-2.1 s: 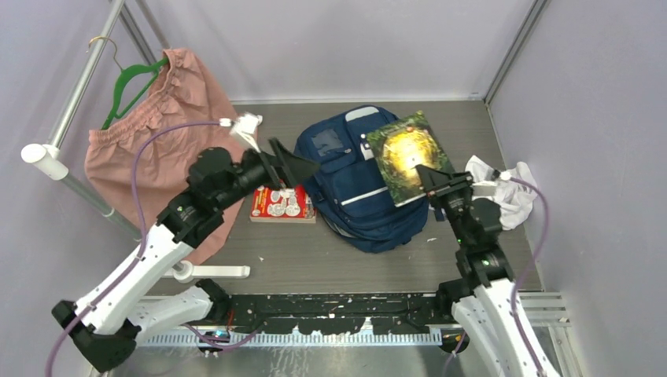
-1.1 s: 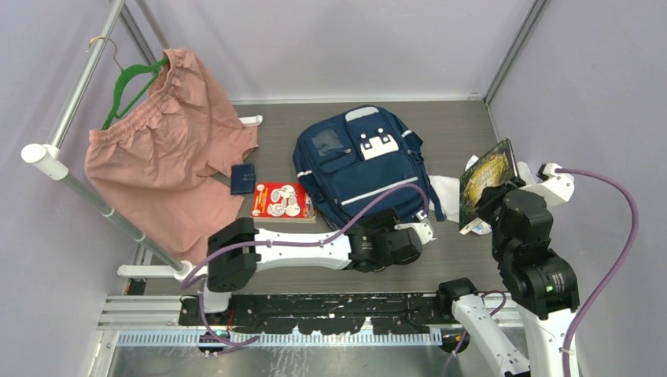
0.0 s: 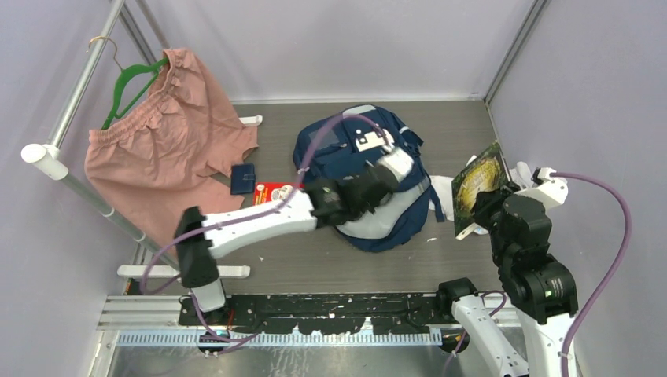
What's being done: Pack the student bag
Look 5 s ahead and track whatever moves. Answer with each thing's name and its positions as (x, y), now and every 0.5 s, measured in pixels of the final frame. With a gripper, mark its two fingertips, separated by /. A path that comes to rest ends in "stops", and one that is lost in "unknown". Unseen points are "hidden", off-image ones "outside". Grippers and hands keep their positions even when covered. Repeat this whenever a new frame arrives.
green and yellow book: (479, 190) (437, 218) (404, 223) (387, 206) (386, 197) (371, 183) (368, 176) (371, 184) (371, 190) stops
robot's left gripper: (373, 187)/(374, 188) (355, 147)/(356, 147) (363, 157)/(364, 157) (363, 163)/(363, 163) (370, 176)/(370, 176) (372, 180)/(372, 180) (370, 172)/(370, 172) (370, 171)/(370, 172) (374, 168)/(374, 168) (372, 172)/(372, 172) (370, 173)/(370, 173)
robot's right gripper: (480, 193)/(485, 196) (445, 229)/(449, 230) (399, 231)/(400, 232) (399, 207)/(399, 210) (398, 197)/(398, 200) (376, 185)/(377, 188) (366, 160)/(374, 179) (379, 176)/(393, 195) (368, 169)/(388, 188) (375, 195)/(398, 211) (381, 213)/(381, 213)

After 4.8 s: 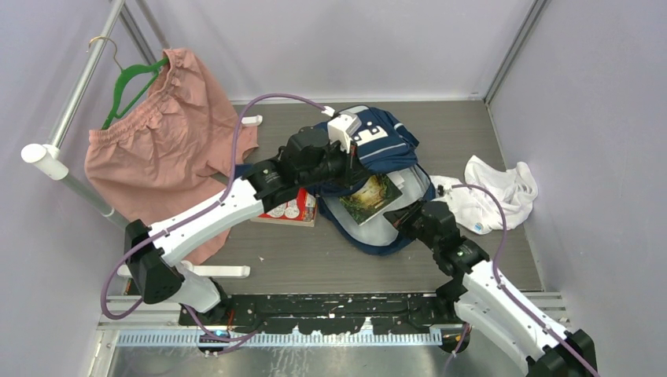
red paperback book: (283, 206) (283, 206) (283, 206) (283, 206) (284, 207) (286, 210) (289, 226) (279, 240) (278, 238) (277, 234) (272, 232)
robot's left gripper: (369, 172)/(370, 172) (370, 174)/(371, 175) (310, 163)/(334, 167) (262, 220)/(281, 209) (278, 222)/(290, 206) (279, 214)/(280, 213) (271, 225)/(271, 224) (266, 233)/(267, 233) (263, 230)/(264, 230) (262, 224)/(263, 224) (258, 219)/(259, 219)
robot's right gripper: (385, 215)/(385, 215) (370, 203)/(370, 203) (406, 212)/(414, 220) (429, 217)/(440, 226) (425, 216)/(436, 225) (413, 216)/(424, 223) (342, 235)/(359, 231) (307, 246)/(328, 244) (286, 235)/(306, 240) (279, 229)/(292, 236) (286, 232)/(287, 234)

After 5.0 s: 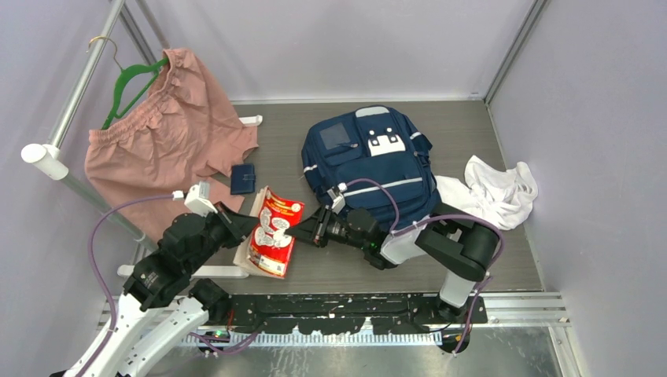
red paperback book: (271, 233) (291, 218) (304, 237) (317, 257) (327, 273) (311, 253) (294, 220) (299, 220) (301, 216) (314, 214) (335, 229)
robot's left gripper: (259, 219)/(259, 219) (252, 225)/(274, 219) (282, 211)/(299, 224) (311, 225)/(312, 246) (314, 247)/(311, 265) (304, 246)/(306, 248) (278, 205)/(281, 202) (280, 204)/(284, 201) (283, 204)/(286, 200) (269, 207)/(290, 182) (253, 195)/(277, 205)
robot's right gripper: (285, 233)/(286, 234) (305, 214)/(308, 214) (341, 243)/(344, 239) (343, 267)/(344, 263) (336, 265)/(337, 260) (331, 260)/(343, 234) (330, 240)/(354, 213) (296, 258)/(319, 229) (295, 237)/(321, 216) (317, 220)/(322, 216) (338, 245)/(340, 241)

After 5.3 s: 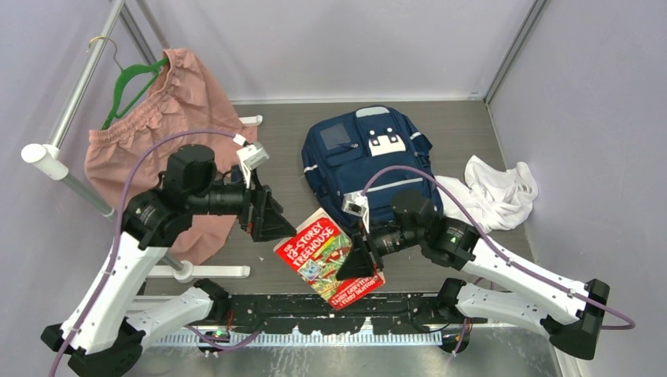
red paperback book: (328, 258) (324, 258) (313, 237) (310, 217) (310, 200) (321, 198) (325, 202) (392, 186) (452, 188) (495, 198) (479, 201)
robot's left gripper: (284, 211)/(297, 231) (295, 244)/(296, 250) (291, 230)/(292, 231) (287, 219)/(289, 221) (280, 197)/(282, 198) (292, 195)/(293, 196) (294, 196)/(295, 197) (287, 183)/(309, 189) (349, 210)/(366, 242) (374, 212)/(380, 240) (359, 171)/(360, 172)
robot's right gripper: (337, 276)/(337, 272) (332, 276)/(332, 272) (333, 250)/(343, 231) (340, 218)/(345, 214) (351, 217)/(352, 213) (335, 222)/(328, 216) (337, 216)/(335, 214) (378, 197)/(380, 198) (474, 199)/(480, 202) (484, 206)/(490, 209) (471, 209)/(477, 211)

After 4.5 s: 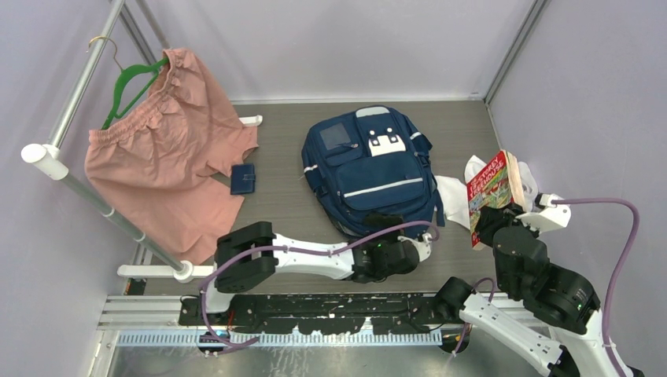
navy blue backpack: (370, 178) (369, 173) (366, 175) (363, 179) (358, 188) (358, 193) (367, 207) (378, 221) stops
green and yellow book: hidden hidden hidden (349, 173) (341, 192) (342, 198) (347, 207) (353, 217) (353, 219) hidden hidden
red paperback book: (495, 198) (477, 201) (418, 204) (368, 204) (362, 186) (351, 173) (358, 185) (366, 197) hidden hidden hidden
robot's left gripper: (374, 211)/(380, 238) (358, 167)/(359, 168) (344, 146)/(345, 147) (350, 154)/(351, 155) (344, 171)/(345, 172) (341, 182)/(342, 183) (344, 186)/(345, 187) (357, 200)/(358, 201) (348, 203)/(349, 204) (322, 245)/(334, 264) (287, 219)/(306, 231)
robot's right gripper: (484, 206)/(490, 209) (469, 209)/(475, 211) (408, 225)/(411, 225) (369, 207)/(372, 208) (360, 184)/(362, 188) (342, 161)/(347, 176) (359, 183)/(368, 204) (393, 225)/(415, 240) (372, 249)/(393, 251) (392, 219)/(416, 214) (381, 218)/(391, 218)

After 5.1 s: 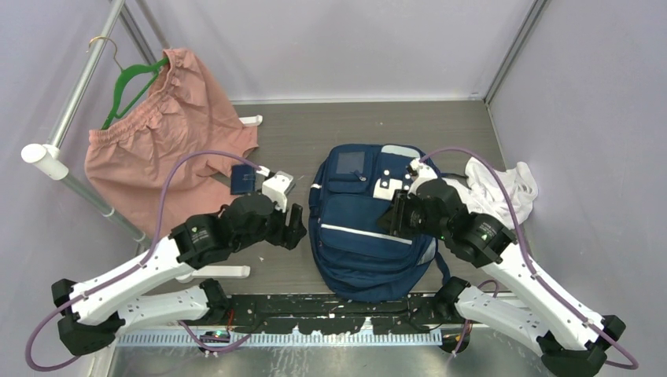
small navy wallet: (243, 179) hidden (243, 179) (243, 179) (247, 181) (267, 182) (297, 189) (312, 207) (317, 211) (322, 216) (325, 219)
robot's left gripper: (286, 220)/(305, 229) (246, 202)/(266, 200) (247, 170)/(267, 171) (242, 168)/(256, 171) (245, 171)/(246, 172) (273, 166)/(273, 166) (297, 173)/(298, 173) (307, 189)/(308, 190) (311, 191)/(311, 191) (308, 186)/(315, 196) (314, 196)/(318, 206)
robot's right gripper: (376, 223)/(383, 223) (361, 235)/(372, 233) (365, 231)/(379, 228) (365, 232)/(379, 229) (364, 233)/(377, 230) (358, 233)/(371, 231) (341, 220)/(365, 215) (330, 202)/(342, 193) (327, 212)/(323, 203) (333, 210)/(332, 209) (335, 212)/(334, 210)

